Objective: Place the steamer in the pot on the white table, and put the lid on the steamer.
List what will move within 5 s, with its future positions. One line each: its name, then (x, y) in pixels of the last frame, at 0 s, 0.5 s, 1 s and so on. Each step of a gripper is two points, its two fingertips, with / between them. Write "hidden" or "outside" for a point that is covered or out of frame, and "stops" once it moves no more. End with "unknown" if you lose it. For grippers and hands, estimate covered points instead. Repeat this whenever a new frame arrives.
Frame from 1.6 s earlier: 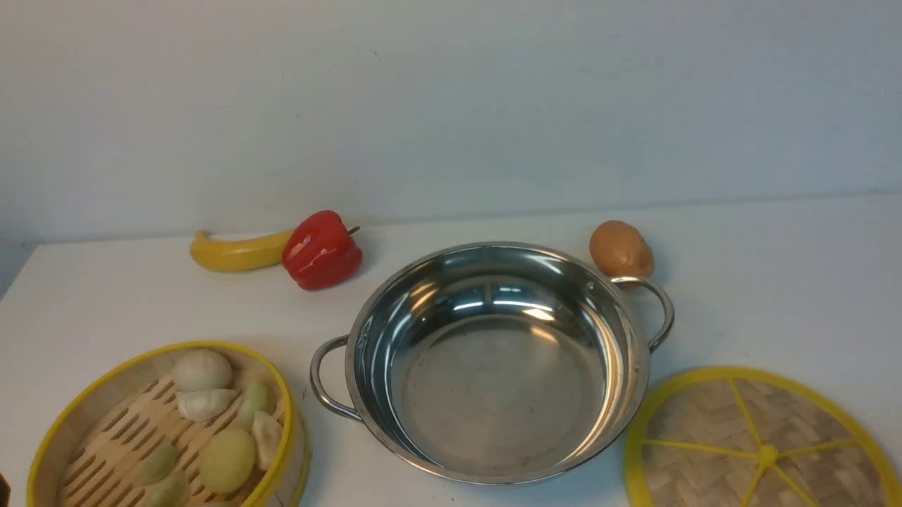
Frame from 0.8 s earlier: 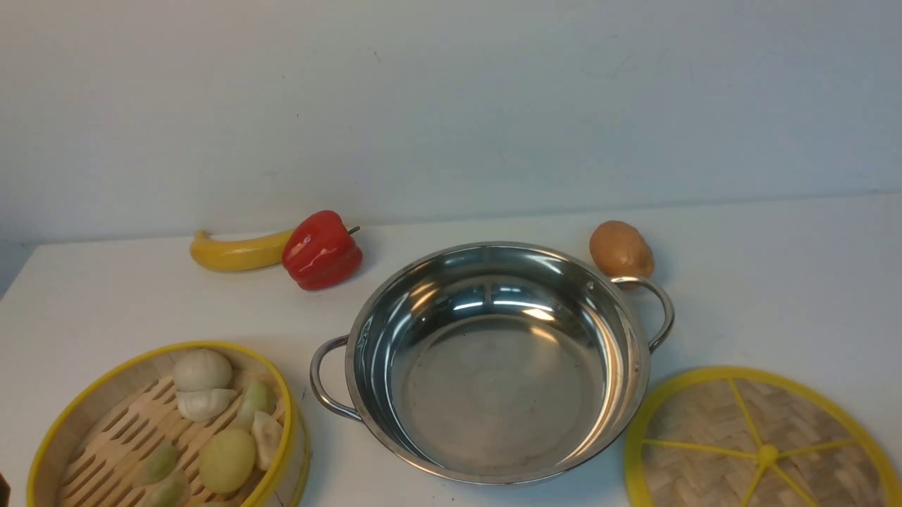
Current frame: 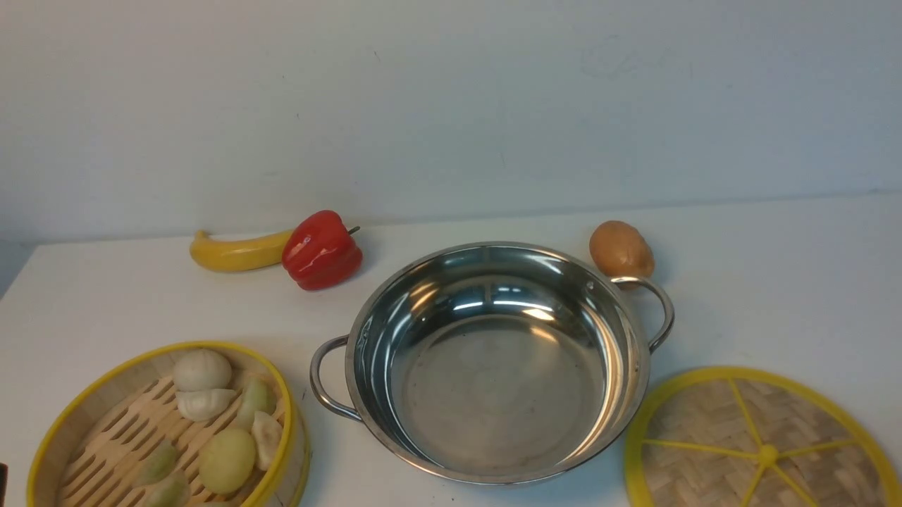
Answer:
bamboo steamer with dumplings: (169, 451) (169, 451) (169, 451) (169, 451) (169, 451) (169, 451) (169, 451) (168, 450) (183, 435) (275, 383) (366, 331)
robot's left gripper: outside outside outside outside/(14, 417) outside (7, 436)/(39, 423) (15, 457)/(46, 445) (38, 479)/(67, 467) (44, 475)/(53, 471) outside (90, 262)/(99, 261)

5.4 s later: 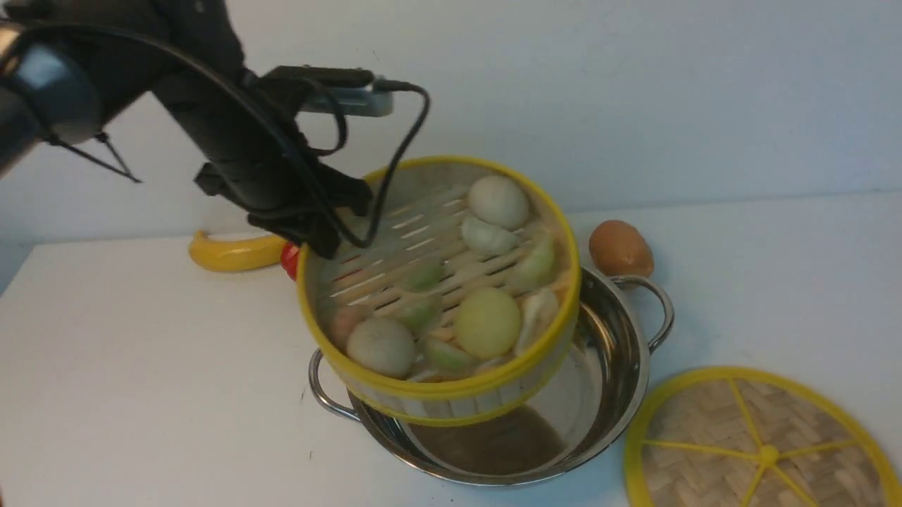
bamboo steamer with dumplings: (440, 290) (469, 323) (496, 351) (504, 357) (498, 360) stops
robot's left gripper: (333, 239)/(340, 240) (397, 275)/(404, 276) (411, 291)/(417, 293) (417, 302)/(423, 303) (412, 311)/(418, 312) (417, 313)/(423, 315) (410, 304)/(444, 311) (384, 95)/(425, 104) outside outside outside
robot's right gripper: outside outside outside outside outside outside outside outside outside outside (797, 410)/(826, 404)

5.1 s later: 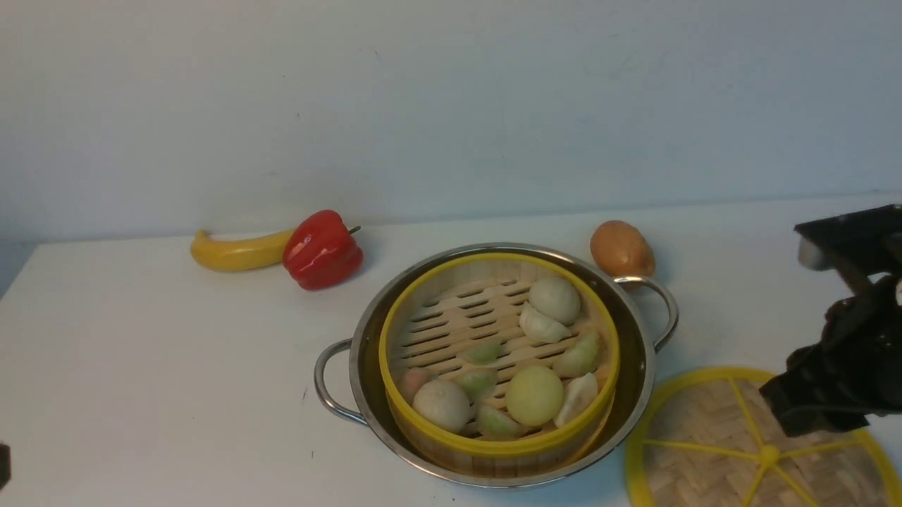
yellow-rimmed woven lid: (765, 463) (765, 463) (765, 463) (765, 463) (765, 463) (798, 470) (793, 403) (771, 331) (583, 306) (511, 321) (508, 322)
robot's left gripper: outside outside outside outside outside outside outside outside (29, 501)/(29, 502) stops
robot's right gripper: (789, 419)/(818, 411) (770, 430)/(799, 420) (759, 443)/(787, 434) (755, 454)/(779, 446) (762, 465)/(781, 459) (799, 465)/(816, 459) (807, 372)/(825, 366) (792, 300)/(811, 295) (565, 255)/(581, 251) (516, 288)/(531, 282) (508, 288)/(522, 283)

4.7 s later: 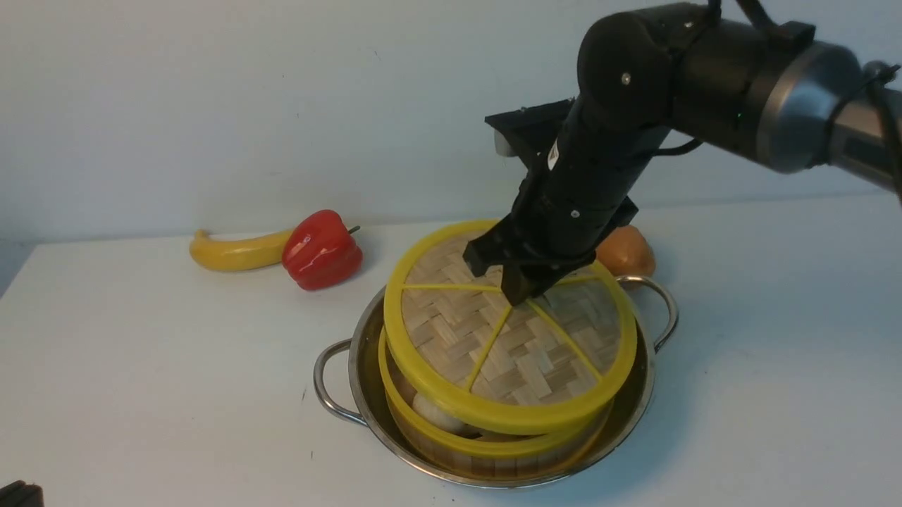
yellow-rimmed woven lid: (510, 325) (507, 320) (505, 337) (502, 348) (500, 349) (500, 344) (495, 339) (495, 339) (499, 344) stops
robot's right gripper: (512, 294)/(527, 289) (510, 288)/(525, 282) (507, 310)/(521, 304) (495, 323)/(509, 316) (495, 324)/(509, 317) (493, 315)/(506, 308) (484, 311)/(497, 305) (483, 309)/(497, 304) (497, 322)/(511, 316) (495, 323)/(508, 316) (489, 310)/(503, 304)

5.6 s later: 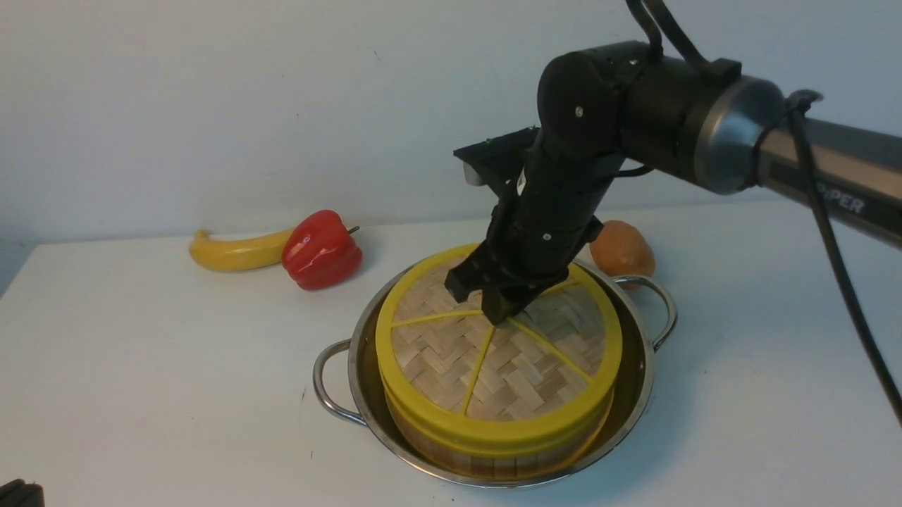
robot's right gripper: (491, 315)/(504, 309) (487, 318)/(500, 311) (487, 319)/(500, 312) (481, 322)/(493, 315) (478, 323)/(491, 316) (466, 321)/(487, 310) (440, 252)/(468, 236) (522, 76)/(554, 61) outside (890, 243)/(891, 243) outside

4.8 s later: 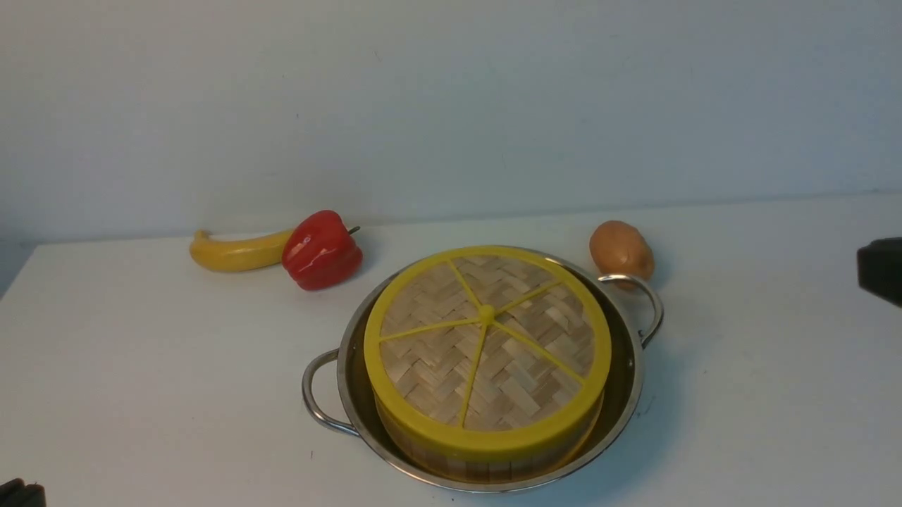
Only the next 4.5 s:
robot's left gripper: (24, 497)/(33, 500) (24, 497)/(33, 500) (24, 497)/(33, 500) (24, 497)/(33, 500) (24, 497)/(33, 500) outside (11, 499)/(19, 498) outside stops
robot's right gripper: (882, 260)/(887, 257) outside outside outside outside stops

